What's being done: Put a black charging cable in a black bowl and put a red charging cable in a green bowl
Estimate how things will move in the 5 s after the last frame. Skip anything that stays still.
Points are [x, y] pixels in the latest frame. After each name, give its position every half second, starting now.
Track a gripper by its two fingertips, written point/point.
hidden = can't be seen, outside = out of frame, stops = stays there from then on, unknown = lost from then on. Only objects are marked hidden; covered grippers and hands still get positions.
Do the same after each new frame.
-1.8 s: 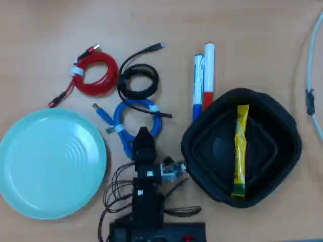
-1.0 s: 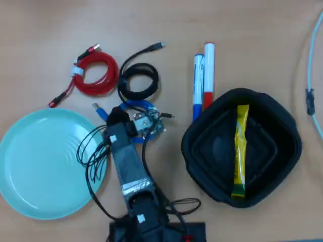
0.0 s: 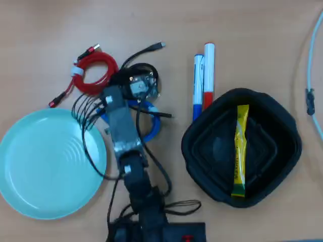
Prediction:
black charging cable: [140, 81] [140, 81] [140, 81] [135, 80] [130, 79] [127, 88] [126, 95] [136, 95] [165, 98] [204, 102] [223, 121]
red charging cable: [91, 75] [91, 75] [91, 75] [87, 75] [82, 75] stops
gripper: [124, 68]/[116, 97] [133, 69]/[116, 92] [135, 76]/[117, 97] [120, 95]/[119, 96] [120, 94]/[119, 95] [122, 84]/[121, 85] [118, 80]/[118, 80] [130, 80]/[130, 80] [158, 79]/[158, 79] [208, 84]/[208, 84] [229, 101]/[229, 101]

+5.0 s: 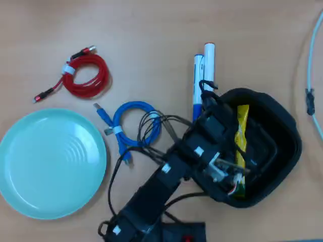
black charging cable: [223, 121] [228, 137] [236, 143] [245, 150] [250, 154] stops
red charging cable: [83, 76] [83, 76] [83, 76] [83, 76] [83, 76] [83, 76] [83, 76] [83, 76] [83, 76] [83, 75] [76, 65]
gripper: [229, 101]/[229, 101] [238, 125]/[238, 125] [246, 127]/[240, 128] [249, 124]/[235, 126] [173, 85]/[166, 96] [84, 78]/[88, 92] [72, 77]/[76, 91] [73, 82]/[74, 96] [78, 84]/[77, 98] [80, 89]/[79, 92] [71, 73]/[71, 77]

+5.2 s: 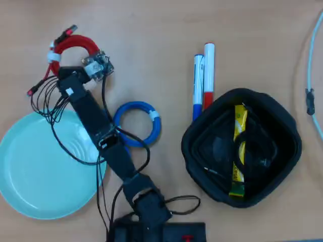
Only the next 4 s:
red charging cable: [71, 59] [37, 73] [35, 103] [33, 134] [45, 149] [43, 163] stops
shallow green bowl: [52, 164] [52, 164] [52, 164] [52, 164] [52, 164] [50, 173] stops
gripper: [66, 68]/[66, 72] [34, 90]/[36, 94] [18, 140]/[22, 144] [36, 148]/[39, 151] [48, 159]/[51, 162] [47, 174]/[50, 176] [33, 164]/[50, 177] [65, 117]/[78, 138] [138, 111]/[141, 133]

